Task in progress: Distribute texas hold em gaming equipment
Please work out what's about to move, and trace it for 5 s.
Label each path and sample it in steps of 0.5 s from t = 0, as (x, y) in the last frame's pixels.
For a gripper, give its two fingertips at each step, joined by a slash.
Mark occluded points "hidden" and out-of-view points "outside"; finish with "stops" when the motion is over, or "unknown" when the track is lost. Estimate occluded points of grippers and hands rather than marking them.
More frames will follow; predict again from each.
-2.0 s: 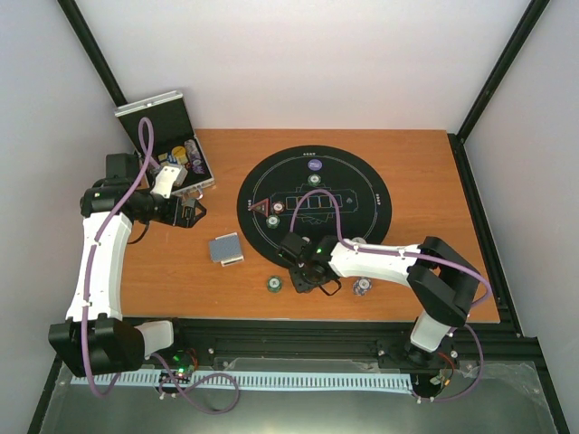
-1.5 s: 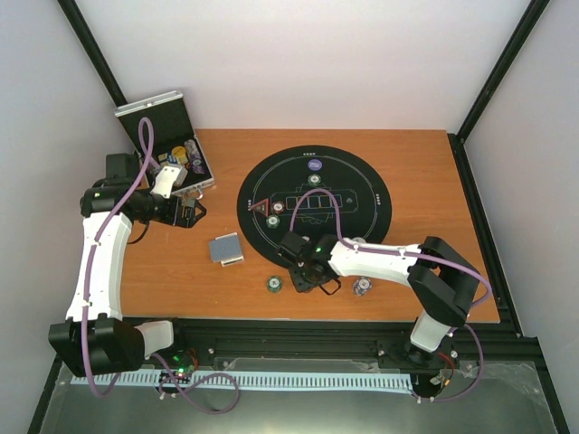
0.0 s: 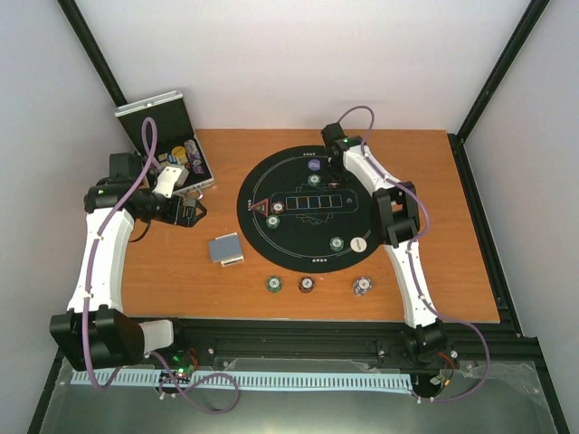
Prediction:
robot's right gripper: (327, 181)/(338, 181) (324, 177)/(338, 177) (324, 167)/(344, 167) (298, 238)/(322, 229) (295, 284)/(317, 275) (297, 290)/(315, 282) (297, 287)/(312, 281) (299, 286)/(311, 281) (299, 279)/(312, 274) (337, 228)/(351, 226) (346, 232)/(358, 231)

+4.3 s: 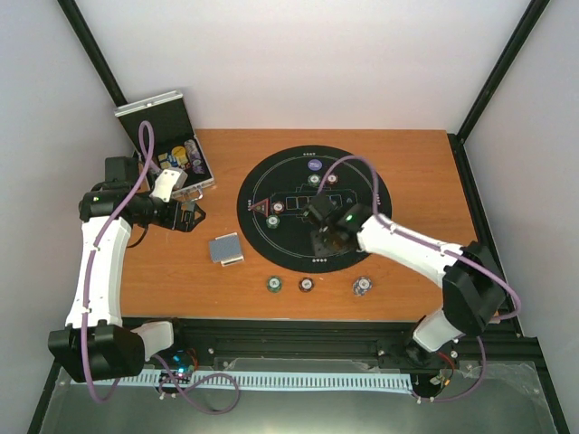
robot's right gripper: (319, 245)/(333, 242) (348, 230)/(361, 230) (342, 226)/(354, 225) (342, 228)/(354, 227) (344, 221)/(367, 219) (351, 270)/(377, 270) (350, 283)/(374, 283) (353, 281)/(368, 282) (354, 275)/(369, 275) (326, 235)/(341, 234) (282, 208)/(294, 206)

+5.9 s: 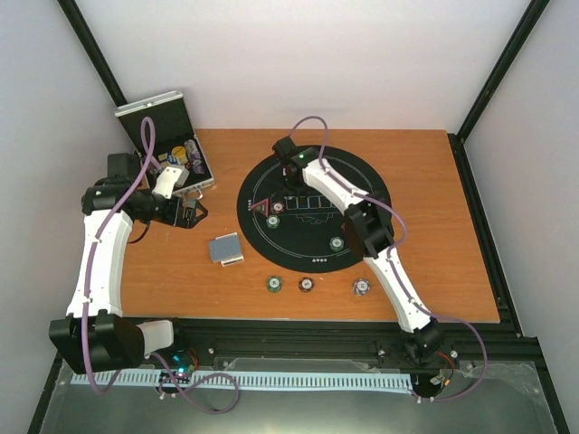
robot's right gripper: (281, 194)/(293, 193) (269, 193)/(280, 192) (269, 191)/(286, 189) (316, 205)/(340, 201) (352, 273)/(378, 272) (353, 285)/(373, 285) (354, 286)/(370, 285) (355, 285)/(369, 284) (344, 232)/(358, 232) (329, 164)/(341, 164) (319, 173)/(331, 173)

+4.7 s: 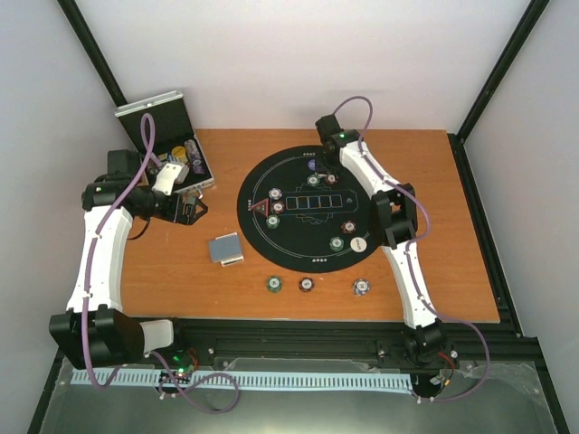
purple and white poker chip: (362, 286) (362, 286) (362, 286) (362, 286) (362, 286) hidden hidden hidden hidden hidden (368, 222)
robot's left gripper: (178, 202)/(206, 209) (178, 203)/(206, 210) (177, 203)/(206, 210) (177, 205)/(206, 212) (177, 206)/(206, 214) (177, 206)/(206, 214) (177, 206)/(206, 214) (178, 207)/(206, 215) (178, 207)/(207, 216) (183, 220)/(208, 234) (198, 232)/(216, 256)
robot's right gripper: (322, 170)/(334, 170) (317, 169)/(328, 169) (314, 168)/(328, 168) (321, 166)/(339, 166) (342, 272)/(369, 269) (347, 284)/(373, 284) (354, 288)/(367, 288) (352, 280)/(366, 281) (356, 230)/(370, 232) (365, 225)/(377, 227) (358, 221)/(378, 224)

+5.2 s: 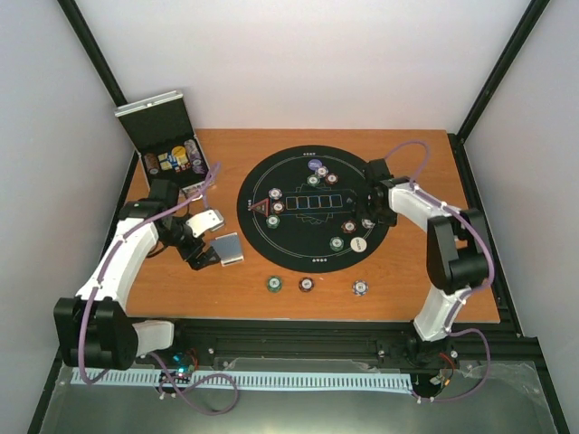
robot's left gripper: (203, 236)/(219, 261) (208, 241)/(217, 269) (211, 240)/(218, 269) (213, 240)/(219, 269) (214, 240)/(219, 268) (214, 240)/(218, 266) (215, 240)/(219, 266) (216, 239)/(220, 263) (217, 242)/(219, 261) stops
robot's right gripper: (355, 216)/(382, 220) (319, 229)/(351, 230) (303, 240)/(335, 241) (301, 240)/(331, 241) (290, 242)/(317, 243) (290, 242)/(313, 243) (285, 242)/(306, 244) (266, 244)/(282, 247) (255, 247)/(269, 251) (250, 246)/(264, 250) (244, 243)/(258, 248)

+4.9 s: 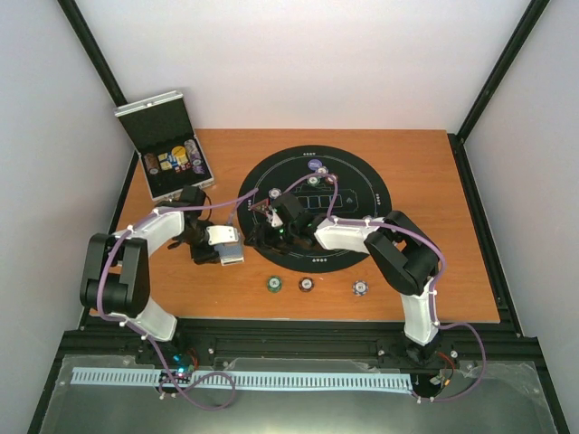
robot's left gripper: (215, 243)/(218, 262) (214, 237)/(217, 256) (215, 241)/(217, 260) (215, 239)/(218, 258) (216, 239)/(218, 258) (223, 232)/(226, 266) (227, 240)/(228, 267) (225, 246)/(226, 272) (224, 249)/(225, 271) stops
robot's right gripper: (245, 243)/(258, 248) (242, 245)/(256, 253) (237, 237)/(247, 248) (232, 238)/(239, 247) (226, 239)/(229, 242) (223, 246)/(225, 248) (223, 252)/(225, 254) stops

